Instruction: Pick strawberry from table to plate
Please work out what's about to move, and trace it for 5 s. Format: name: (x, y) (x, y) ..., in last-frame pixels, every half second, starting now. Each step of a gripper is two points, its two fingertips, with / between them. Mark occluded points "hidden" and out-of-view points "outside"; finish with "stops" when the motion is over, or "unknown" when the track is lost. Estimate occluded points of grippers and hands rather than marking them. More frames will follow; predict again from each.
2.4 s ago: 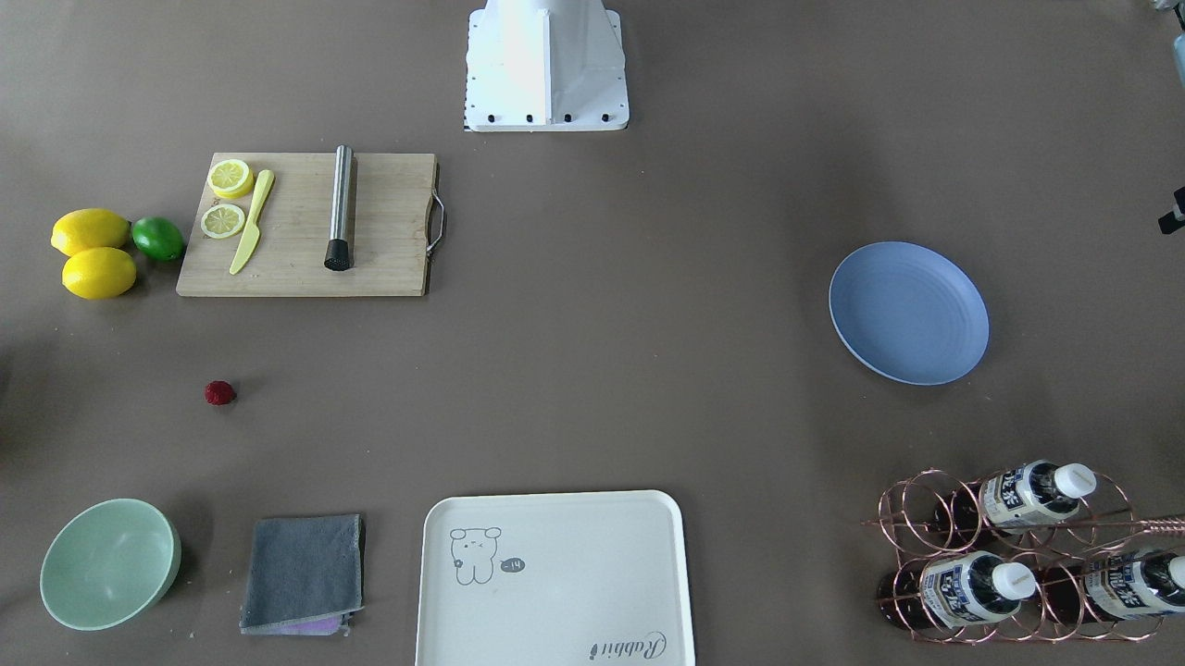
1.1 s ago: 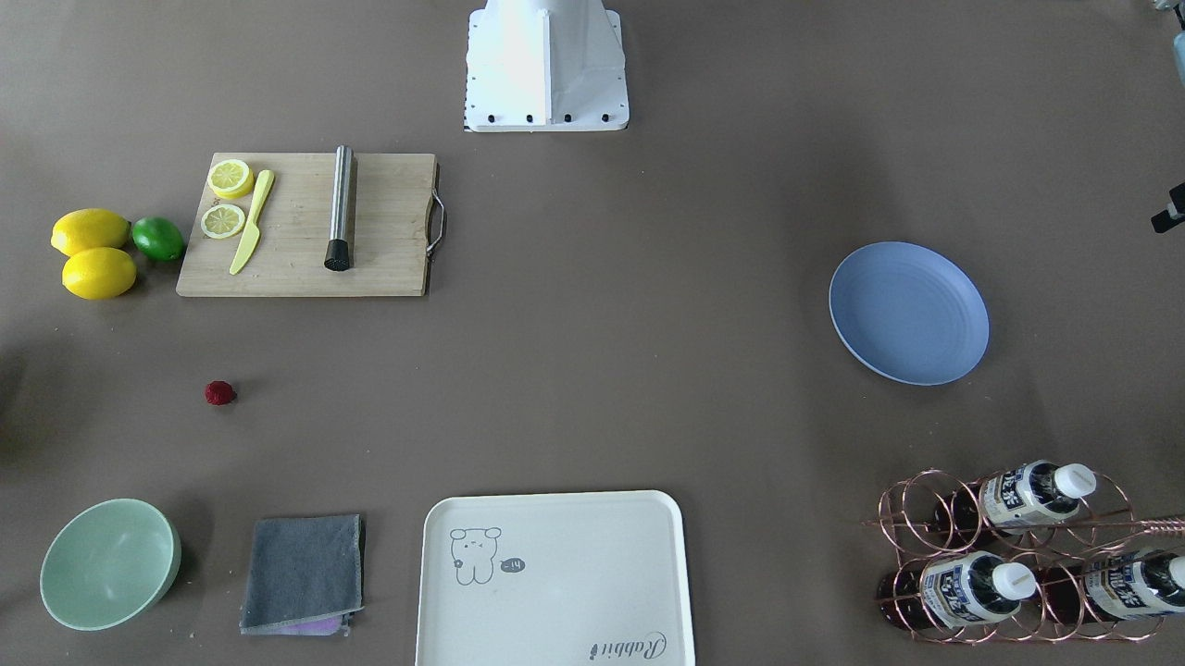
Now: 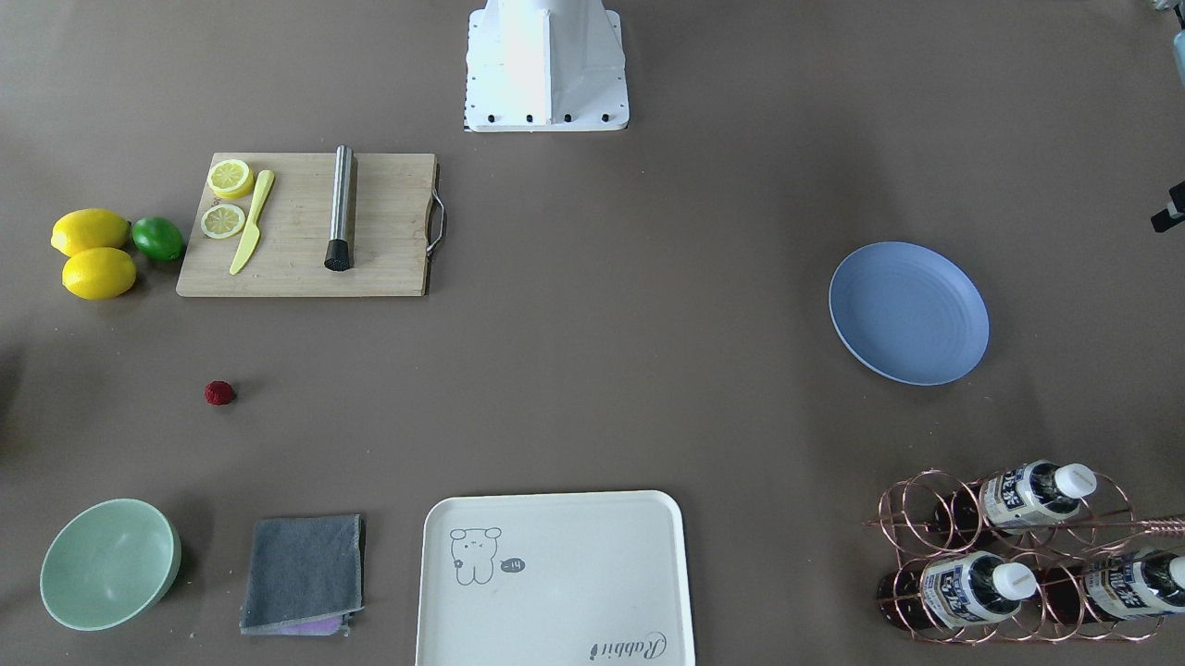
blue plate: (909, 313) (909, 313) (909, 313) (909, 313) (909, 313) (909, 313) (909, 313) (909, 313) (909, 313) (875, 314) (840, 316)
robot's left gripper: outside/(1158, 230) outside/(1158, 231) outside/(1159, 231) outside/(1128, 247) (1092, 319)/(1030, 309) (1044, 343)/(991, 335) (1025, 334)/(983, 328) (1003, 329)/(967, 323) (994, 327)/(964, 322) (986, 321)/(969, 318) (948, 316)/(945, 316)

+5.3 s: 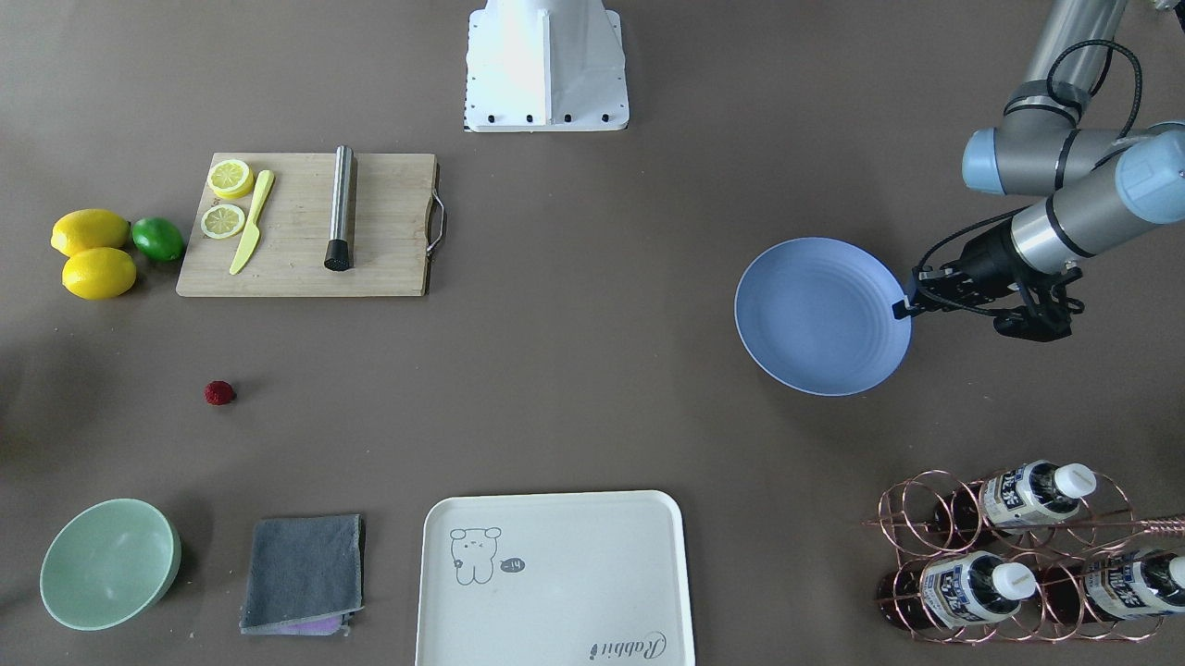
blue plate: (822, 316) (730, 297) (638, 278) (588, 270) (580, 273) (571, 276) stops
red strawberry: (220, 392) (220, 392) (220, 392) (221, 392) (223, 391) (225, 391) (239, 386) (304, 359) (435, 297) (527, 263) (555, 266)
robot's left gripper: (896, 317)/(893, 316) (751, 289)/(749, 288) (683, 276)/(681, 276) (662, 270)/(659, 269) (654, 267)/(652, 266) (657, 266)/(641, 264) (669, 266)/(630, 260) (710, 283)/(671, 278) (812, 317)/(772, 310) (903, 329)/(861, 319) (919, 327)/(876, 317)
robot's right gripper: outside (95, 313)/(13, 329) (220, 357)/(149, 372) (248, 382)/(182, 397) (253, 386)/(193, 399) (253, 388)/(207, 398) (251, 390)/(226, 396) (313, 367)/(289, 373) (459, 299)/(436, 302) (552, 263)/(531, 265) (571, 271)/(549, 272)

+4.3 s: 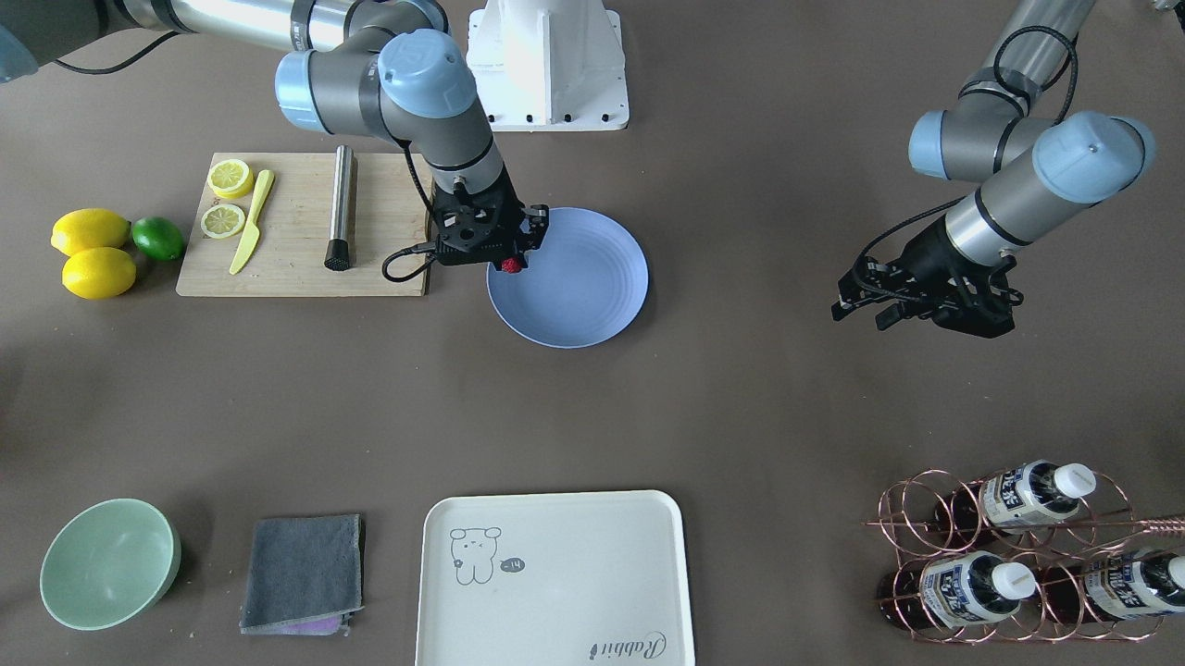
red strawberry: (509, 263) (549, 264) (557, 268) (561, 271) stops
robot's left gripper: (872, 327)/(830, 318) (917, 328)/(874, 318) (920, 327)/(877, 317) (921, 327)/(877, 317) (951, 330)/(905, 321) (1100, 314)/(1038, 302) outside outside outside stops
robot's right gripper: (524, 267)/(502, 269) (566, 269)/(545, 271) (576, 274)/(554, 275) (585, 276)/(551, 277) (541, 277)/(474, 281) (307, 303)/(226, 318) outside outside outside stops

